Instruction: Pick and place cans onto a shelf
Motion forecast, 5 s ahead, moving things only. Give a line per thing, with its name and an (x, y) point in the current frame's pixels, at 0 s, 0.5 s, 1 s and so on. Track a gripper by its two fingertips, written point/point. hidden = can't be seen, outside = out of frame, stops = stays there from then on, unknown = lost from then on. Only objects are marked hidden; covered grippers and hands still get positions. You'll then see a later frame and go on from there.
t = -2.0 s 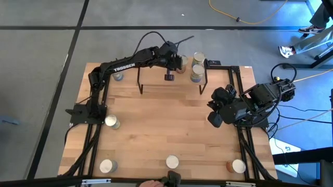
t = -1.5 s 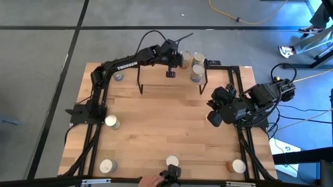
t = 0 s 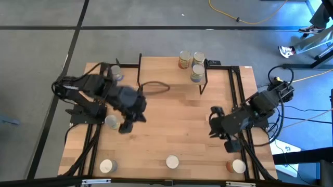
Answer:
robot's left gripper: (145, 123)/(145, 123) (132, 144)/(132, 144) (126, 148)/(126, 148) (128, 145)/(128, 145) stops
robot's right gripper: (210, 138)/(210, 135) (190, 157)/(189, 154) (175, 156)/(175, 153) (172, 155)/(173, 152) (173, 158)/(173, 155) (173, 158)/(173, 156) (172, 158)/(172, 155) (172, 158)/(172, 155) (170, 152)/(170, 152) (170, 148)/(170, 148) (170, 134)/(170, 134)

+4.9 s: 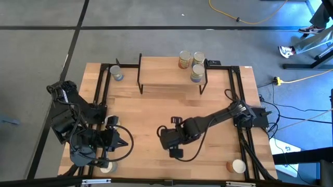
light blue-labelled can: hidden hidden (175, 101) (177, 91) (180, 80) (181, 74) (182, 74) (182, 77) stops
robot's left gripper: (128, 145)/(128, 145) (128, 145)/(128, 145) (128, 145)/(128, 145) (129, 144)/(129, 144) (132, 140)/(132, 140) (134, 137)/(134, 137) stops
robot's right gripper: (170, 138)/(170, 138) (173, 117)/(173, 117) (176, 101)/(176, 101) (178, 85)/(178, 85) (182, 73)/(182, 73) (183, 68)/(183, 68) (183, 68)/(183, 68) (183, 69)/(183, 69) (182, 69)/(182, 69) (182, 69)/(182, 68) (180, 72)/(180, 72)

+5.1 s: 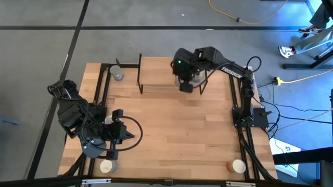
robot's left gripper: (134, 137)/(134, 137) (135, 135)/(135, 135) (137, 128)/(137, 128) (137, 128)/(137, 128) (131, 125)/(131, 125) (123, 132)/(124, 134) (119, 130)/(121, 132) (114, 121)/(116, 123) (112, 120)/(115, 121) (114, 121)/(117, 123) (114, 121)/(117, 123)
robot's right gripper: (180, 78)/(180, 78) (177, 84)/(177, 84) (178, 80)/(178, 80) (179, 76)/(179, 76) (172, 89)/(172, 89) (180, 97)/(180, 97) (186, 99)/(186, 98) stops

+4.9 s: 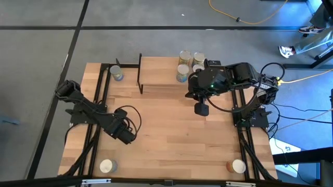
yellow-green-labelled can: hidden hidden hidden (124, 113) (134, 93) (146, 73) (158, 61) (166, 60) stops
robot's left gripper: (114, 121)/(117, 123) (111, 122)/(114, 123) (113, 123)/(113, 123) (123, 122)/(123, 122) (136, 99)/(136, 99) (143, 70)/(143, 70) (158, 63)/(158, 63) (164, 62)/(164, 62) (164, 62)/(164, 62) (165, 61)/(165, 61) (165, 60)/(165, 60)
robot's right gripper: (186, 96)/(186, 96) (186, 96)/(186, 96) (186, 96)/(186, 96) (186, 96)/(186, 96) (186, 96)/(186, 96) (186, 95)/(186, 95) (186, 87)/(186, 87) (188, 85)/(188, 85) stops

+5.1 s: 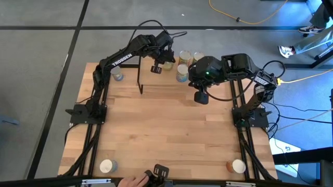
robot's left gripper: (166, 59)/(166, 60) (166, 57)/(166, 59) (155, 57)/(155, 57) (132, 46)/(132, 46) (119, 61)/(119, 61) (114, 70)/(114, 71) (117, 74)/(117, 75) stops

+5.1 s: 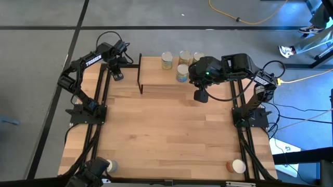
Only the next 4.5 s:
blue-labelled can: (117, 73) (117, 73) (117, 73) (117, 70) (118, 62) (127, 53) (148, 62) (159, 71) (162, 72) (165, 74)
robot's left gripper: (116, 73)/(116, 74) (117, 72)/(117, 74) (116, 74)/(117, 76) (115, 74)/(115, 74) (117, 65)/(117, 65) (121, 49)/(121, 49) (143, 62)/(143, 62) (156, 76)/(156, 76) (158, 76)/(158, 76) (160, 75)/(160, 75)

